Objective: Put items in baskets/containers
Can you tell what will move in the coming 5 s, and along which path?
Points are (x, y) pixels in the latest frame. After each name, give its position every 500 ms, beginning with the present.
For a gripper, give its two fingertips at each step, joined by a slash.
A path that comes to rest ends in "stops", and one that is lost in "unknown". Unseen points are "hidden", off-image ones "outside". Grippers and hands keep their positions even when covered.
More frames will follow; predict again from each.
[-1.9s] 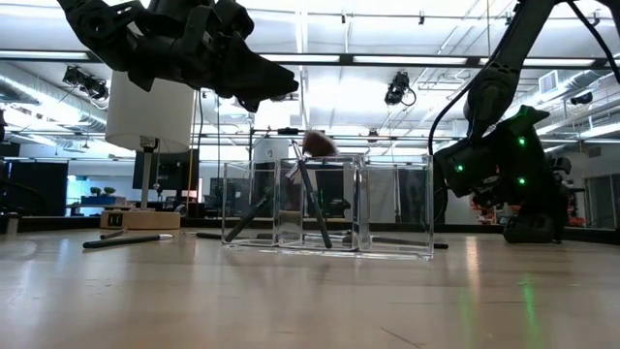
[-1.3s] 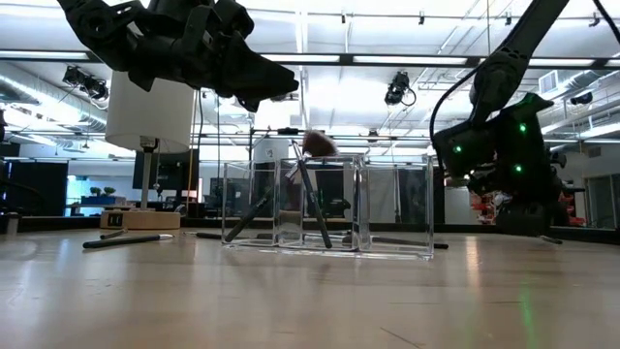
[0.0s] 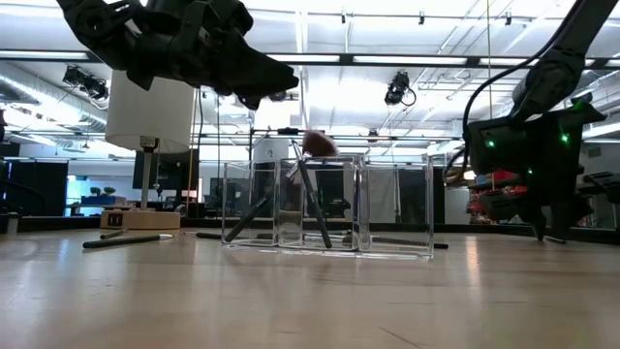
slim black makeup brush with silver ferrule: (550, 239) (511, 239) (472, 238) (457, 238) (459, 239) (462, 239) (462, 237) (460, 234) (426, 195) (358, 112) (346, 79)
robot's left gripper: (297, 82)/(292, 73) (297, 78)/(291, 70) (297, 93)/(293, 85) (297, 97)/(294, 91) (297, 97)/(294, 90) (297, 97)/(294, 90) (297, 97)/(294, 90) (297, 97)/(294, 90) (295, 98)/(291, 91) (321, 102)/(319, 95) (326, 63)/(323, 54)
robot's right gripper: (547, 244)/(562, 242) (503, 242)/(506, 242) (438, 231)/(439, 231) (434, 239)/(434, 239) (429, 238)/(437, 238) (433, 238)/(440, 238) (426, 249)/(434, 248) (426, 252)/(427, 252) (377, 197)/(378, 197) (323, 74)/(323, 74) outside

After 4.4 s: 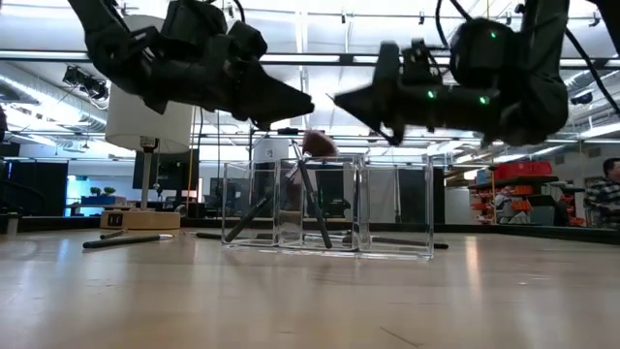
slim black makeup brush with silver ferrule: (360, 118) (349, 85) (337, 52) (328, 28) (330, 38) (332, 48) (328, 67) (319, 90) (331, 93) (357, 83) (383, 72)
robot's left gripper: (314, 107)/(311, 101) (327, 72)/(325, 64) (325, 40)/(320, 29) (330, 32)/(327, 14) (326, 18)/(325, 11) (329, 31)/(329, 31) (334, 88)/(334, 88) (321, 119)/(321, 119) (321, 122)/(321, 121) (320, 117)/(320, 113) (296, 94)/(296, 85)
robot's right gripper: (334, 97)/(334, 98) outside outside outside outside outside/(291, 4) (314, 52)/(317, 67) (316, 76)/(322, 88) (308, 79)/(311, 84) (324, 72)/(324, 73) (376, 3)/(375, 4)

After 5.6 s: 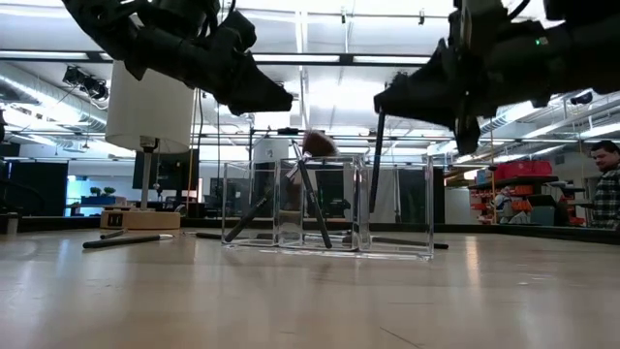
slim black makeup brush with silver ferrule: (379, 147) (380, 175) (377, 182) (376, 191) stops
black makeup brush with dark tip: (403, 242) (403, 242) (403, 242) (403, 242) (403, 242) (407, 241) (412, 241) (415, 236) (405, 211) (381, 144) (357, 76)
robot's left gripper: (290, 106)/(291, 100) (290, 106)/(291, 101) (290, 106)/(291, 100) (290, 106)/(291, 100) (290, 106)/(291, 100) (290, 106)/(291, 100) (290, 106)/(291, 100) (288, 111)/(289, 105) (288, 111)/(289, 105) (319, 103)/(317, 96) (332, 44)/(329, 31)
robot's right gripper: (376, 103)/(376, 104) (374, 123)/(378, 134) (403, 99)/(407, 117) (412, 131)/(422, 143) (391, 214)/(402, 218) (391, 239)/(400, 240) (404, 255)/(405, 255) (402, 247)/(402, 247) (390, 208)/(391, 208) (364, 93)/(364, 93) (345, 31)/(345, 31)

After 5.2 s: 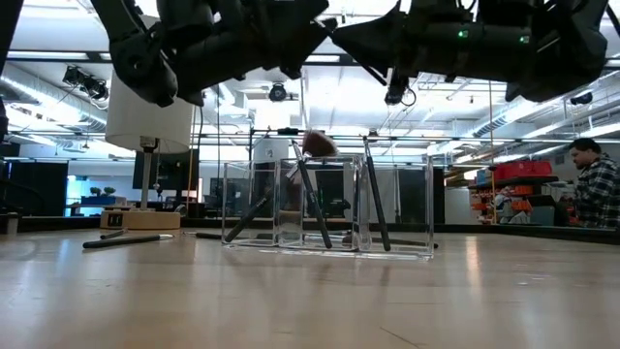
black makeup brush with dark tip: (347, 49) (347, 49) (298, 69) (254, 101) (252, 133) (253, 158) (256, 182) (258, 192) stops
robot's left gripper: (337, 19)/(328, 1) (334, 6)/(331, 1) (294, 24)/(293, 22) (262, 58)/(261, 56) (270, 87)/(268, 85) (278, 109)/(274, 105) (287, 122)/(278, 113) (270, 91)/(264, 85) (204, 157)/(207, 156) (121, 196)/(132, 195) (129, 200)/(142, 196)
robot's right gripper: (335, 36)/(335, 37) (334, 36)/(334, 37) (341, 68)/(343, 74) (343, 77)/(345, 82) (343, 80)/(346, 86) (343, 84)/(346, 90) (343, 84)/(346, 90) (346, 104)/(349, 109) (352, 133)/(356, 136) (362, 155)/(365, 156) (361, 150)/(365, 151)

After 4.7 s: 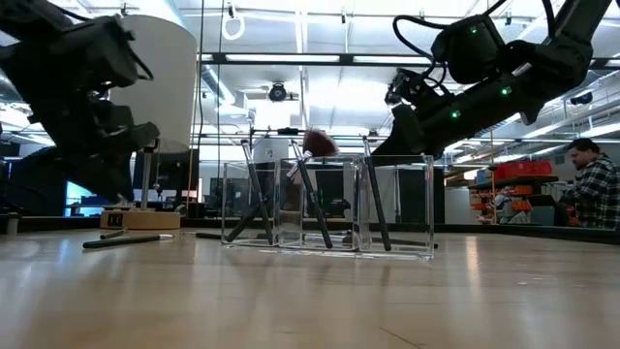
robot's left gripper: (121, 197)/(133, 195) (114, 215)/(135, 209) (116, 221)/(141, 216) (122, 233)/(135, 232) (131, 232)/(132, 232) (193, 196)/(193, 196) (177, 206)/(185, 205) (145, 218)/(155, 220) (131, 236)/(134, 237) (132, 243)/(133, 243) (141, 238)/(141, 238)
robot's right gripper: (366, 162)/(370, 162) (356, 145)/(359, 146) (356, 146)/(359, 147) (356, 146)/(359, 147) (361, 145)/(363, 146) (374, 143)/(375, 144) (374, 145)/(375, 146) (371, 139)/(372, 140) (368, 132)/(369, 134) (368, 130)/(369, 132) (371, 137)/(371, 139)

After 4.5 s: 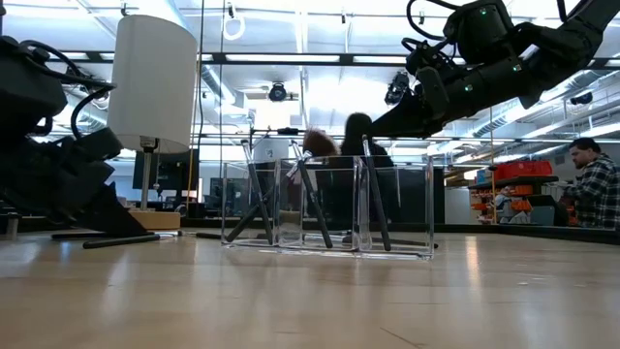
thin black eyeshadow brush: (116, 235) (123, 235) (138, 230) (167, 195) (213, 129) (272, 80) (296, 70) (296, 65) (296, 67) (320, 92) (385, 95)
robot's left gripper: (132, 243)/(133, 243) (141, 238)/(141, 238) (164, 228)/(165, 228) (187, 203)/(187, 203) (245, 106)/(246, 106) (292, 71)/(293, 71) (313, 60)/(314, 60) (316, 53)/(317, 53) (316, 54)/(318, 54) (307, 68)/(316, 65) (299, 77)/(312, 74)
robot's right gripper: (368, 130)/(369, 132) (371, 137)/(371, 139) (371, 136)/(371, 138) (371, 135)/(371, 137) (353, 126)/(354, 130) (341, 75)/(341, 91) (328, 54)/(328, 68) (329, 47)/(329, 56) (325, 43)/(325, 44) (339, 65)/(339, 66) (421, 44)/(421, 45)

